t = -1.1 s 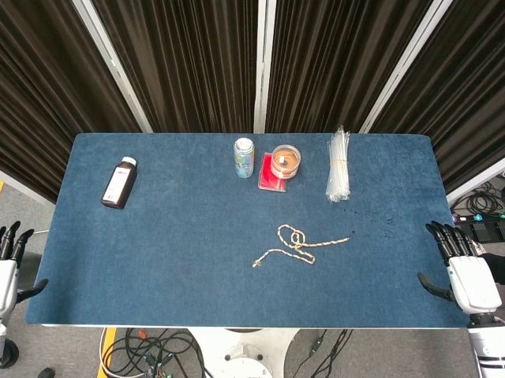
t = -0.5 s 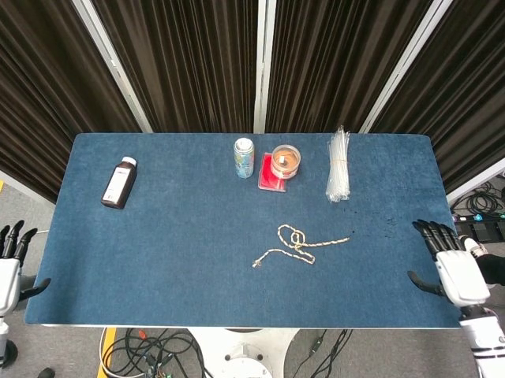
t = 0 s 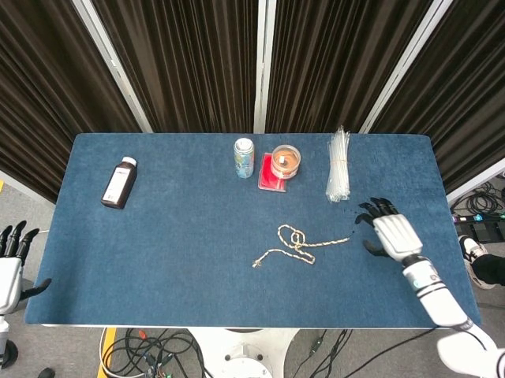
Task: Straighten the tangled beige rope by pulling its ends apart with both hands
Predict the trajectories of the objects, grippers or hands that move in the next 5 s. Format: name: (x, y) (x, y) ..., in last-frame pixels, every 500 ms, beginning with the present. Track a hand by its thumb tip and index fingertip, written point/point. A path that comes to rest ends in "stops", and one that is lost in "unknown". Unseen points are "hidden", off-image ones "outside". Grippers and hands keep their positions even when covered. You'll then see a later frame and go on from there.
left hand: (51, 280)/(39, 229) (51, 280)/(39, 230) (50, 280)/(37, 231) (47, 281)/(34, 231) (59, 274)/(49, 223) (118, 260)/(122, 220) (193, 257)/(204, 230) (239, 262)/(249, 240) (256, 263)/(264, 243) (264, 261)/(273, 243) (262, 254)/(266, 245)
right hand: (364, 241)/(355, 222) (345, 246)/(338, 235) (336, 246)/(331, 238) (333, 245)/(330, 239) (331, 243)/(329, 238) (334, 240)/(332, 235) (343, 240)/(340, 234) (349, 241)/(346, 235) stops

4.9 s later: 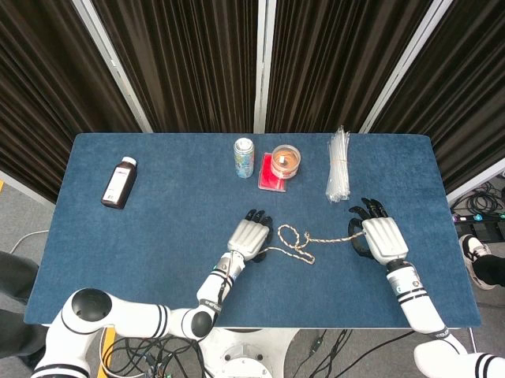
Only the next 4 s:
beige rope: (303, 244) (302, 243) (302, 243) (302, 243) (296, 235) (281, 243) (274, 245) (267, 244) (267, 246)
left hand: (263, 254)/(267, 246) (260, 250)/(262, 244) (259, 249)/(261, 243) (252, 245)/(254, 239) (204, 225)/(207, 220) (158, 232)/(160, 225) (151, 237)/(153, 231) stops
right hand: (353, 240)/(350, 235) (350, 240)/(348, 235) (350, 240)/(348, 235) (356, 239)/(353, 233) (383, 236)/(382, 231) (396, 243)/(395, 238) (391, 251)/(389, 246) (384, 254)/(382, 246) (382, 256)/(377, 239)

